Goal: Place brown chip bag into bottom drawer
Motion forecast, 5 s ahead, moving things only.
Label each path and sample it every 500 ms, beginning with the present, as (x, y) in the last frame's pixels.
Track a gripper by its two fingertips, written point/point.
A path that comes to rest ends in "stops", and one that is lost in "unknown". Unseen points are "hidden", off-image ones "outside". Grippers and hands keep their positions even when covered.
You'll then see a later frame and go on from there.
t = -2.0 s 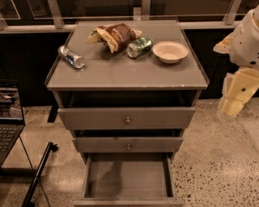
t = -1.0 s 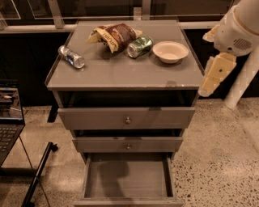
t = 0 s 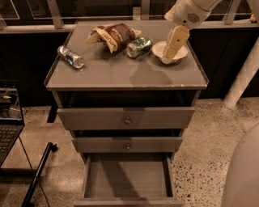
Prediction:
robot gripper: (166, 61)/(166, 53) (165, 63)/(166, 53) (155, 59)/(155, 49) (141, 51)/(141, 42) (128, 45)/(129, 36) (120, 46)/(121, 36) (113, 43)/(114, 33) (107, 43)/(107, 32) (102, 47)/(102, 33) stops

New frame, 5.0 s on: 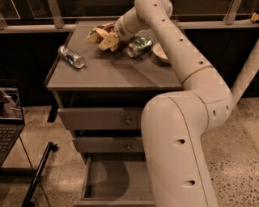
brown chip bag: (114, 36) (110, 36) (109, 36) (107, 35) (103, 32) (105, 22) (113, 17) (118, 27) (125, 38) (125, 41) (125, 50)
green soda can: (140, 47) (140, 47) (140, 47) (140, 47) (140, 47) (140, 47) (143, 49) (147, 53) (146, 55) stops
robot gripper: (101, 47)/(101, 35) (105, 42)/(104, 36) (107, 40)/(106, 36) (107, 37)/(105, 34) (105, 29)/(105, 25) (109, 13)/(109, 10) (117, 4)/(117, 1) (124, 13)/(124, 10) (131, 25)/(131, 21) (130, 30)/(131, 25) (131, 40)/(132, 35)

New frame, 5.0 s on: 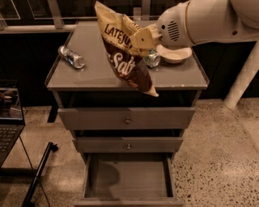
brown chip bag: (125, 50) (120, 52) (100, 66) (94, 87) (106, 112) (114, 119) (121, 127) (119, 128) (127, 137) (135, 147) (141, 155)
robot gripper: (131, 40)/(132, 35) (126, 43)/(127, 37) (111, 57)/(113, 51) (107, 85)/(110, 79) (115, 114)/(120, 108) (121, 120)/(125, 114) (126, 127)/(131, 120) (125, 130)/(129, 124) (129, 138)/(134, 133) (136, 147)/(140, 143) (140, 155)/(144, 151)

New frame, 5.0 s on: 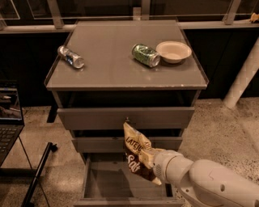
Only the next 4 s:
brown chip bag: (141, 155) (144, 158) (144, 159) (148, 163) (151, 171) (147, 178) (146, 182) (145, 184) (145, 185)
robot gripper: (140, 155)/(144, 151) (144, 157)/(147, 154) (144, 158)/(147, 155) (147, 164)/(150, 161) (148, 172)/(151, 169) (146, 177)/(149, 174) (144, 178)/(147, 175) (142, 178)/(145, 175) (142, 180)/(145, 177)

